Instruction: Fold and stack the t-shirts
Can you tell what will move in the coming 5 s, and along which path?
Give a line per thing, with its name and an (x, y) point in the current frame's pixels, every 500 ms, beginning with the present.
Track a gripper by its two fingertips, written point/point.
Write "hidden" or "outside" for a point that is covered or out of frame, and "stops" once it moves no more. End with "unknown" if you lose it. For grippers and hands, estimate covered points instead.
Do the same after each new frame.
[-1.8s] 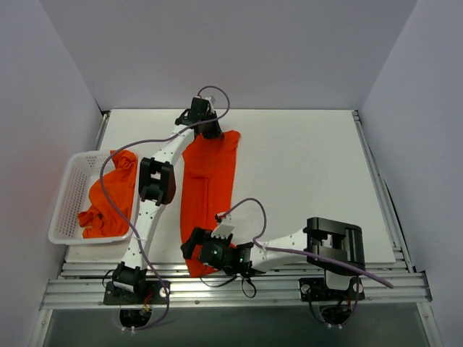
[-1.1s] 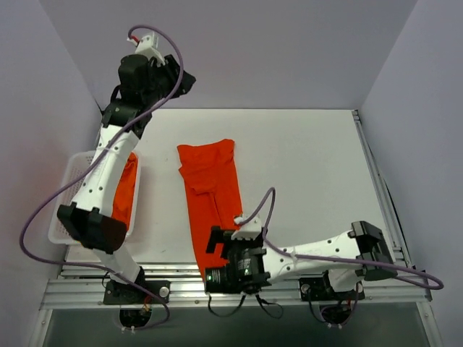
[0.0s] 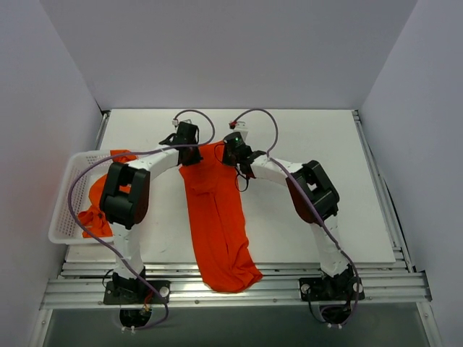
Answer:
orange t-shirt: (218, 216) (218, 205) (217, 193) (216, 187) stops
robot's left gripper: (197, 162)/(197, 162) (205, 146)/(205, 146) (210, 134)/(210, 134) (207, 100)/(217, 94) (186, 137)/(201, 133) (175, 229)/(186, 226) (176, 246)/(187, 243) (177, 243)/(186, 240) (178, 243)/(186, 240) (180, 243)/(187, 240) (184, 246)/(187, 245)
robot's right gripper: (224, 156)/(226, 157) (256, 140)/(258, 141) (252, 123)/(254, 124) (253, 119)/(270, 125) (234, 155)/(258, 158) (235, 250)/(260, 253) (243, 244)/(264, 251) (226, 239)/(242, 243) (230, 247)/(238, 249) (235, 249)/(238, 251) (237, 250)/(239, 250)

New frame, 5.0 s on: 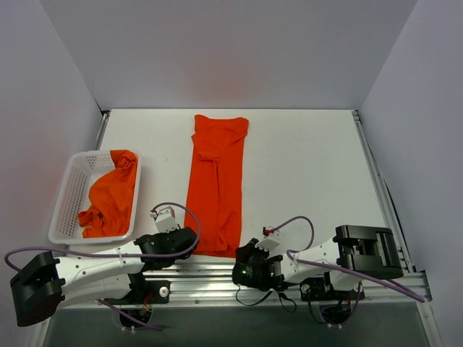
orange t-shirt: (216, 186) (221, 191) (224, 187) (225, 175) (226, 169) (225, 168) stops
robot's left gripper: (184, 246)/(187, 245) (192, 247)/(192, 247) (195, 236)/(195, 236) (196, 207)/(196, 207) (197, 186)/(197, 186) (197, 177)/(197, 177) (193, 150)/(206, 144) (183, 133)/(197, 126) (193, 202)/(207, 197) (201, 201)/(214, 195) (193, 202)/(206, 195)
robot's right gripper: (237, 250)/(239, 250) (249, 255)/(250, 256) (253, 246)/(255, 247) (259, 205)/(261, 205) (258, 177)/(260, 177) (252, 165)/(253, 166) (239, 146)/(261, 152) (256, 130)/(282, 139) (258, 190)/(281, 197) (242, 196)/(264, 202) (238, 192)/(259, 199)

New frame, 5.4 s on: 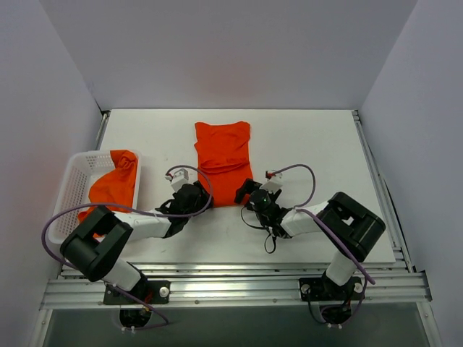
orange t-shirt: (224, 165) (225, 165) (229, 178) (233, 188) (235, 187) (236, 182) (239, 174) (240, 167) (240, 166) stops
robot's left gripper: (200, 204)/(212, 198) (209, 203)/(209, 203) (207, 206)/(207, 206) (203, 210)/(203, 210) (209, 194)/(209, 194) (211, 180)/(211, 180) (208, 164)/(208, 164) (198, 130)/(214, 121) (188, 127)/(204, 119) (189, 148)/(204, 140) (188, 147)/(204, 140)
robot's right gripper: (237, 191)/(257, 197) (247, 198)/(249, 198) (253, 204)/(255, 205) (255, 215)/(257, 215) (261, 202)/(263, 203) (263, 182)/(265, 183) (259, 165)/(261, 166) (271, 130)/(292, 140) (272, 155)/(293, 166) (257, 157)/(276, 167) (258, 159)/(260, 160)

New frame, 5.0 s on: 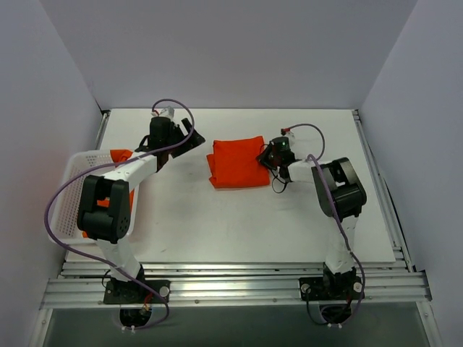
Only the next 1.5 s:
orange t-shirt: (238, 163) (295, 133) (334, 134) (334, 137)
robot's left gripper: (188, 148)/(204, 140) (187, 148)/(202, 140) (189, 148)/(203, 140) (183, 134)/(198, 126)
robot's right gripper: (259, 158)/(260, 159) (314, 120)/(315, 121) (343, 131)/(359, 146) (342, 101)/(366, 120)

